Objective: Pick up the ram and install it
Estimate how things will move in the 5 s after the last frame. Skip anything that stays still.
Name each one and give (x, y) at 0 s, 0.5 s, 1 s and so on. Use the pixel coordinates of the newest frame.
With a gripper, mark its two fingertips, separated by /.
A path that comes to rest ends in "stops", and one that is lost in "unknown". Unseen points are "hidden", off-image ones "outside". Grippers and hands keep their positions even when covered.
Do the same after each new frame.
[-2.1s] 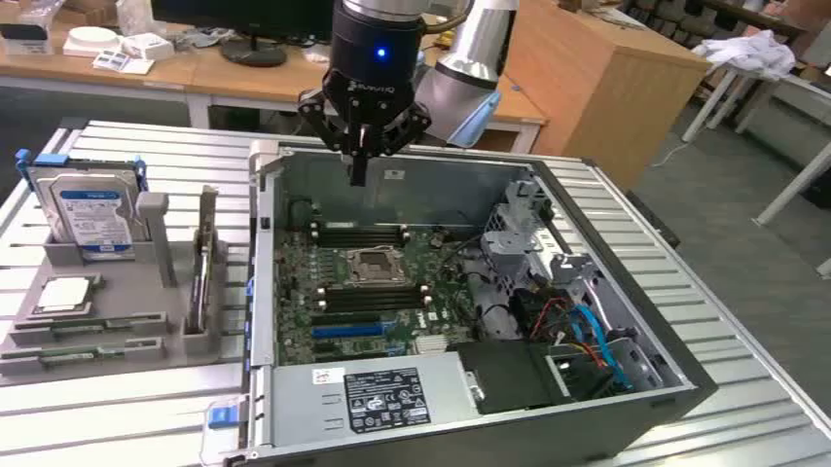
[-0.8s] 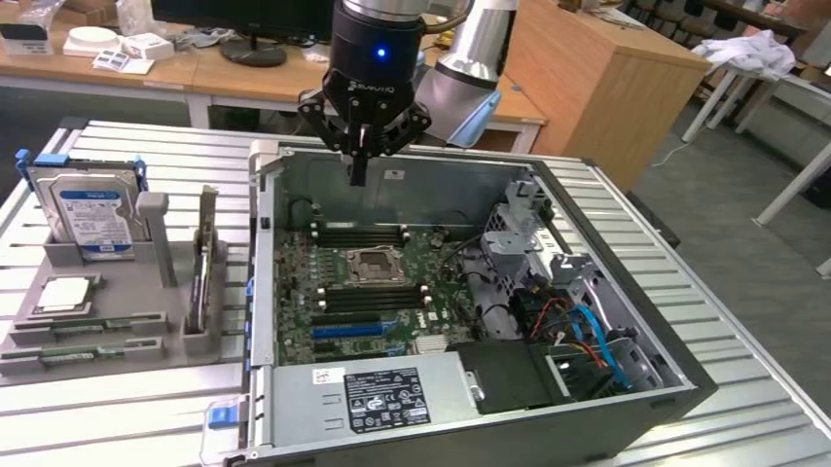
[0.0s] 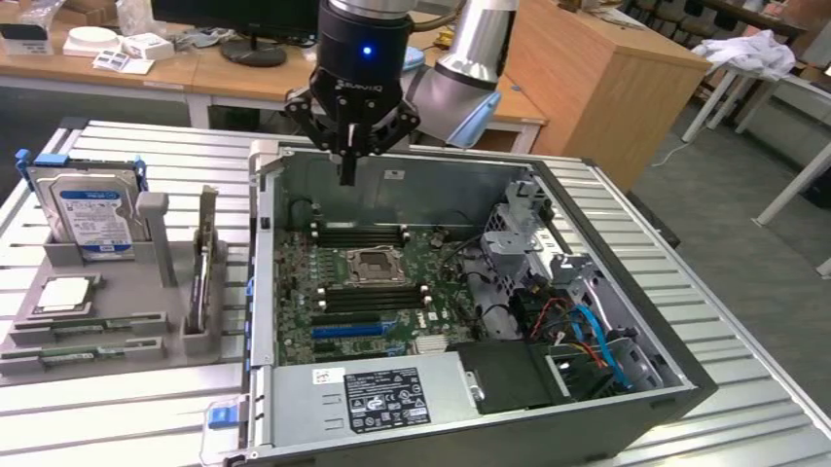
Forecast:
gripper: (345, 180)/(344, 180) (335, 179)/(335, 179) (327, 179)/(326, 179) (316, 179)/(316, 178) (306, 178)/(305, 178) (294, 178)/(294, 178) (284, 177)/(283, 177) (273, 177)/(272, 177) (263, 177)/(262, 177) (251, 176)/(250, 176) (237, 175)/(237, 175)

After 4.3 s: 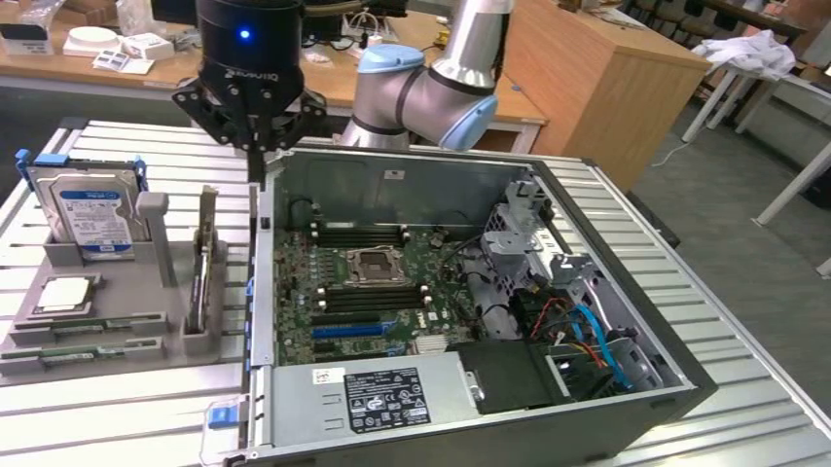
gripper: (256, 176)/(255, 176) (243, 176)/(242, 176) (230, 175)/(230, 175) (218, 175)/(217, 175) (207, 174)/(206, 174) (196, 174)/(195, 174) (185, 173)/(185, 173) (174, 173)/(173, 173) (161, 172)/(161, 172) (150, 172)/(149, 172) (140, 171)/(139, 171)

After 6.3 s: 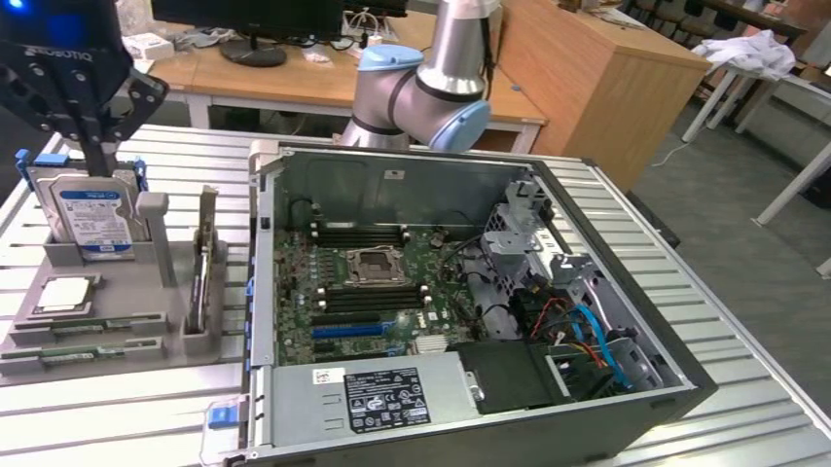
gripper: (105, 170)/(104, 170) (95, 169)/(94, 169) (85, 169)/(84, 169) (76, 169)/(75, 169) (74, 169)/(73, 168) (73, 168)/(73, 168) (72, 171)/(71, 171) (68, 178)/(67, 178) stops

